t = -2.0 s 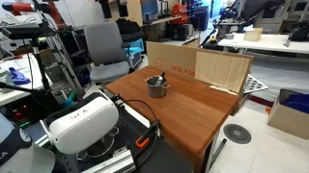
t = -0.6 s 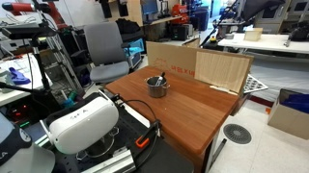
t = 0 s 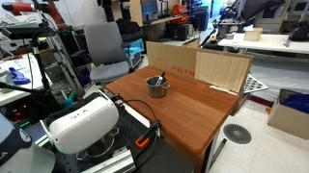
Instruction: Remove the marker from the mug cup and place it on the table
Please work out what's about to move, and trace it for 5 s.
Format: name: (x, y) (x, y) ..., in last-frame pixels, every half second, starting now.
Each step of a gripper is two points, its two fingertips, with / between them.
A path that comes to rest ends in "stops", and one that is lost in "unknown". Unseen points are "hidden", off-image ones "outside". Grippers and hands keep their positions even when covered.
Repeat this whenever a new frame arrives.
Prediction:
gripper: (127, 20)/(112, 22) (139, 29)/(124, 29) (146, 40)/(131, 39) (155, 51)/(141, 48) (160, 62)/(147, 60) (172, 70)/(158, 68) (170, 73)/(157, 72) (165, 74)/(152, 73) (167, 75)/(154, 74) (164, 76)/(158, 76) (163, 76)/(161, 76)

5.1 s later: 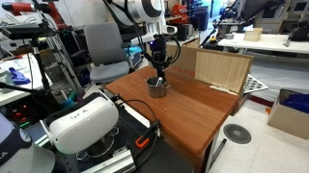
black and white marker: (158, 82) (158, 76) (158, 62) (163, 51) (171, 58) (178, 69) (183, 82) (188, 92) (194, 100) (196, 104) (196, 105)
gripper: (163, 76)/(161, 76) (164, 70)/(161, 70) (164, 50)/(161, 50) (171, 40)/(167, 41) (181, 47)/(177, 47) (188, 60)/(184, 59) (194, 74)/(189, 73) (197, 88)/(193, 86) (203, 94)/(199, 93) (208, 96)/(200, 94) (215, 93)/(196, 89)

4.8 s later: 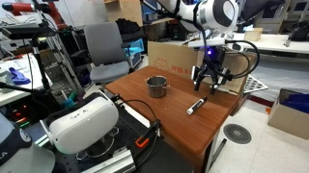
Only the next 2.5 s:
gripper: (212, 95)/(197, 91) (217, 89)/(197, 86) (217, 83)/(197, 80) (216, 63)/(196, 62) (210, 53)/(189, 52) (210, 54)/(189, 53)

